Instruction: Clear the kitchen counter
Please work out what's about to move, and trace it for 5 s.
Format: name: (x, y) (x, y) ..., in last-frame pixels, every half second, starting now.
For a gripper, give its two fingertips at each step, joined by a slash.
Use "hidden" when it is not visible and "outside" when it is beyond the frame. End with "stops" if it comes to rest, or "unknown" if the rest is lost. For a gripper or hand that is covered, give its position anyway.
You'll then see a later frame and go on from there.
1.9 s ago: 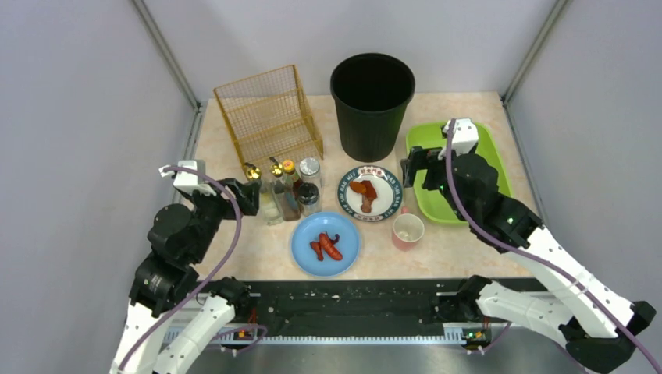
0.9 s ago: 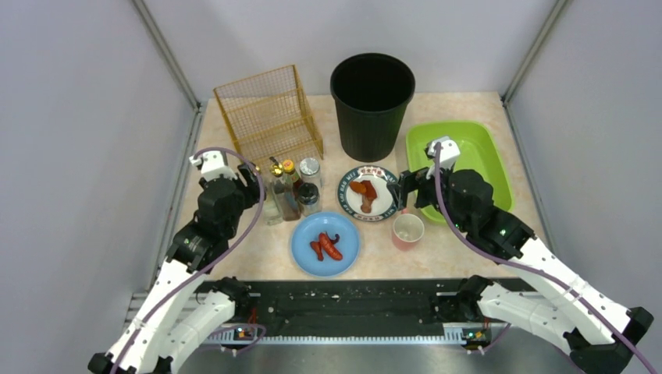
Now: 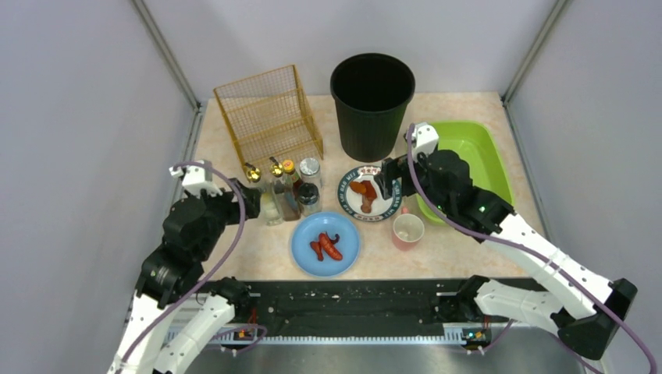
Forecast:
clear glass bottle with gold spout: (266, 199) (266, 199) (266, 199) (266, 199) (266, 199) (266, 199) (266, 199) (263, 198) (247, 191) (238, 171) (245, 134)
robot's left gripper: (233, 193)/(260, 188) (243, 195)/(269, 192) (249, 189)/(275, 188) (235, 187)/(261, 184) (239, 182)/(262, 178) (245, 178)/(264, 174) (249, 176)/(263, 173) (245, 179)/(258, 176) (229, 174)/(243, 171) (208, 138)/(225, 136) (231, 93)/(248, 92)
robot's right gripper: (376, 176)/(405, 163) (379, 172)/(409, 160) (399, 180)/(430, 169) (393, 183)/(423, 171) (386, 186)/(415, 173) (387, 188)/(415, 175) (389, 187)/(417, 174) (388, 188)/(416, 175) (388, 188)/(415, 174) (388, 181)/(415, 166) (384, 184)/(410, 168)

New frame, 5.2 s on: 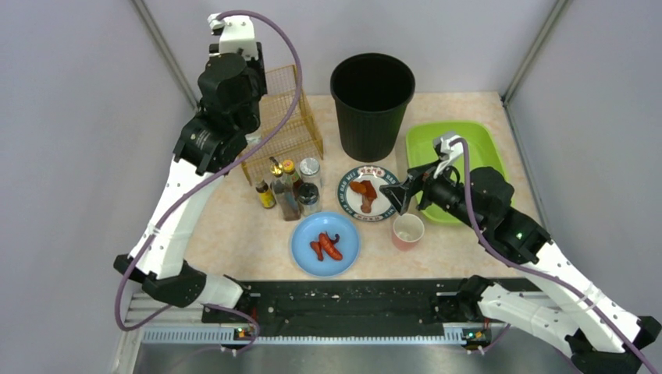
clear glass bottle with gold spout: (251, 113) (259, 75) (267, 77) (274, 76) (271, 68) (271, 65) (277, 76) (282, 89) stops
robot's left gripper: (231, 63)/(249, 62) (235, 34)/(251, 31) (246, 28)/(260, 25) (254, 22)/(268, 18) (245, 5)/(259, 0) (251, 17)/(263, 12) (262, 40)/(273, 36) (275, 61)/(286, 57) (272, 73)/(294, 68) (252, 63)/(287, 55) (258, 146)/(292, 142)
robot's right gripper: (381, 186)/(407, 170) (379, 188)/(403, 171) (375, 194)/(398, 177) (373, 195)/(397, 178) (367, 193)/(391, 177) (365, 192)/(389, 177) (366, 196)/(391, 181) (369, 202)/(393, 186) (374, 202)/(399, 186) stops

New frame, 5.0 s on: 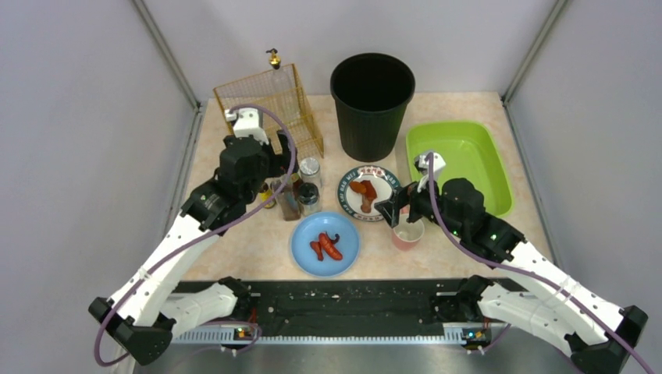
gold-spouted bottle with brown liquid: (284, 193) (284, 193) (284, 193) (283, 187) (277, 164) (265, 126) (255, 94) (255, 75) (249, 68) (245, 76) (253, 92)
robot's left gripper: (260, 152)/(294, 148) (264, 174)/(297, 171) (274, 170)/(288, 169) (271, 170)/(284, 170) (260, 121)/(276, 121) (256, 77)/(273, 77) (236, 42)/(252, 40) (237, 23)/(251, 21) (230, 19)/(244, 16) (225, 29)/(238, 27) (239, 56)/(251, 54)
robot's right gripper: (376, 203)/(401, 189) (377, 204)/(402, 189) (377, 203)/(403, 189) (377, 203)/(403, 189) (375, 203)/(401, 189) (374, 202)/(399, 188) (371, 204)/(394, 189) (366, 207)/(387, 192) stops

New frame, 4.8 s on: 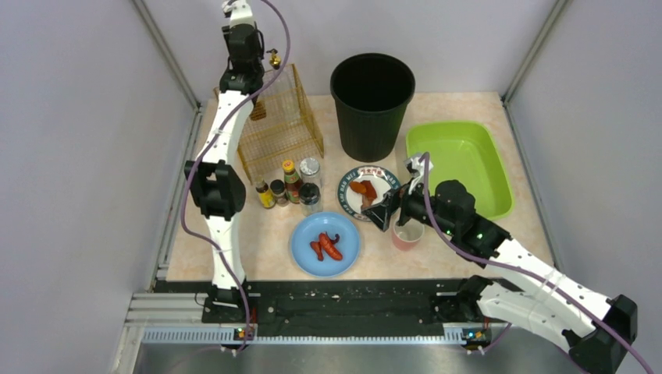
gold-spouted bottle with brown liquid: (251, 87) (255, 102) stops
red sauce bottle with yellow cap: (293, 182) (293, 182) (293, 182) (293, 182) (293, 182) (293, 182) (293, 182) (293, 182) (291, 157) (289, 112) (277, 102)
robot's left gripper: (234, 44)/(246, 41) (243, 69)/(254, 66) (231, 69)/(254, 62) (218, 62)/(251, 50) (260, 136)/(293, 134) (271, 168)/(300, 167) (272, 171)/(297, 171) (284, 166)/(293, 166) (280, 156)/(292, 157) (267, 84)/(282, 84) (264, 78)/(276, 77)
robot's right gripper: (362, 209)/(383, 195) (364, 209)/(384, 195) (363, 209)/(383, 195) (365, 209)/(386, 195) (372, 210)/(395, 196) stops

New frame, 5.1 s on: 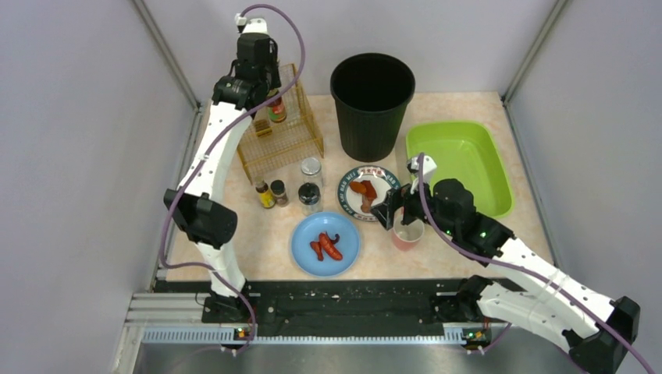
red sauce bottle with yellow cap: (273, 100) (289, 105) (293, 111) (296, 115) (296, 115) (296, 115) (296, 115) (296, 115) (296, 115) (296, 115) hidden
robot's left gripper: (259, 75)/(271, 74) (276, 80)/(287, 78) (285, 93)/(295, 92) (284, 96)/(304, 94) (277, 85)/(309, 85) (289, 132)/(319, 136) (293, 152)/(321, 157) (298, 159)/(326, 165) (301, 167)/(326, 174) (302, 170)/(321, 174) (299, 152)/(320, 156)

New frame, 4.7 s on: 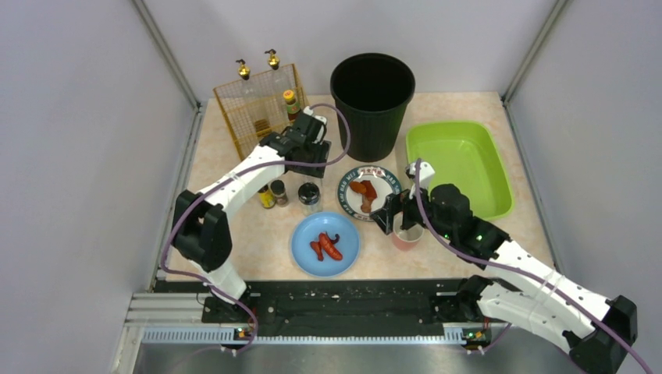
glass jar with silver lid: (311, 173) hidden hidden hidden (269, 106) (273, 120) (271, 126) stops
robot's left gripper: (301, 168)/(320, 173) (295, 128)/(317, 132) (254, 103)/(277, 101) (247, 90)/(269, 86) (256, 100)/(276, 96) (261, 111)/(281, 107) (259, 116)/(278, 112) (256, 120)/(278, 116) (253, 122)/(281, 116) (244, 141)/(275, 134) (268, 177)/(300, 176)

